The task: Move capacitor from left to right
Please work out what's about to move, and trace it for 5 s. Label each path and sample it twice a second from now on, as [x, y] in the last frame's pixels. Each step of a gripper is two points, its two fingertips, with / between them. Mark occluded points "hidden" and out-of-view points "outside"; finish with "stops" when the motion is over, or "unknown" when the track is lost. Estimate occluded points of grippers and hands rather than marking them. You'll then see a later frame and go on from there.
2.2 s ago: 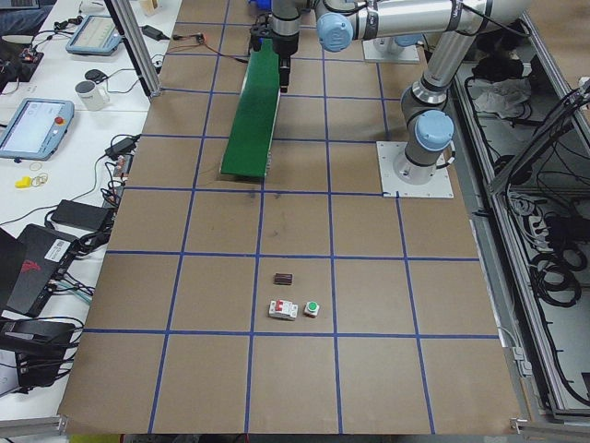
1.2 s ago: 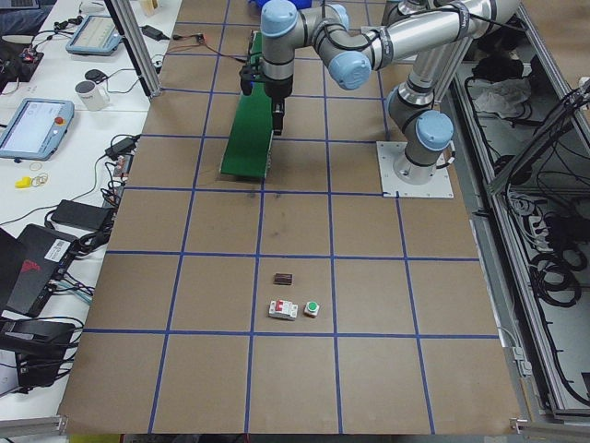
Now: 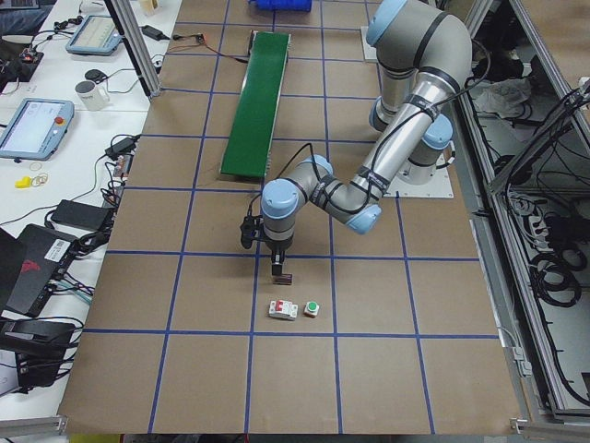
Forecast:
dark brown cylindrical capacitor: [283, 279] [283, 279] [283, 279] [284, 269] [285, 236] [266, 199] [247, 162] [240, 149] [243, 153] [243, 153] [245, 148]
robot's left gripper: [278, 272]/[280, 245] [283, 287]/[283, 260] [285, 289]/[286, 263] [285, 281]/[286, 272] [287, 239]/[288, 229] [260, 161]/[263, 153] [245, 152]/[248, 144] [239, 152]/[241, 144] [242, 159]/[244, 151] [243, 162]/[245, 148] [248, 139]/[251, 118]

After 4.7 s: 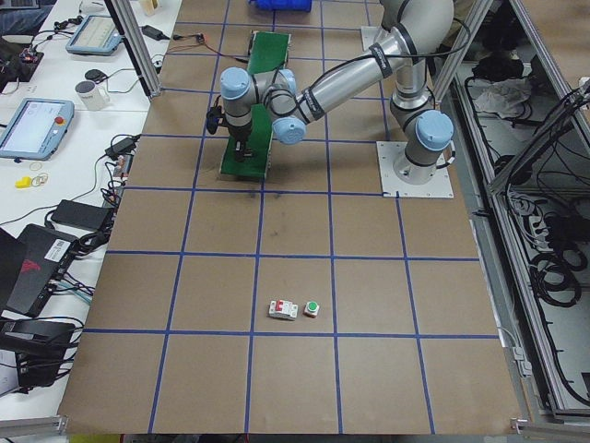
dark brown cylindrical capacitor: [243, 153] [246, 144] [248, 135] [250, 126] [253, 117] [254, 109] [256, 101] [258, 93] [260, 86] [261, 79] [263, 73]
robot's left gripper: [243, 160]/[246, 142] [252, 122]/[255, 101] [257, 114]/[260, 94] [259, 110]/[262, 90] [269, 103]/[272, 83] [273, 96]/[279, 80] [274, 91]/[280, 75] stops
robot's right gripper: outside outside [281, 9]/outside [276, 22]/[277, 10] [277, 30]/[279, 17] [277, 30]/[278, 18] [275, 33]/[276, 21] [271, 38]/[272, 26] [272, 46]/[273, 34] [273, 50]/[274, 38] [272, 52]/[272, 41]

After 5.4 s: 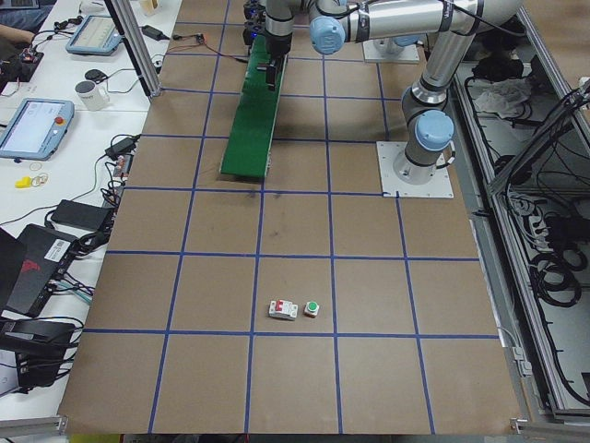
robot's right gripper: [270, 55]/[271, 45] [269, 58]/[270, 48] [269, 58]/[270, 48] [273, 55]/[273, 51] [263, 30]/[263, 26] outside outside outside outside outside outside

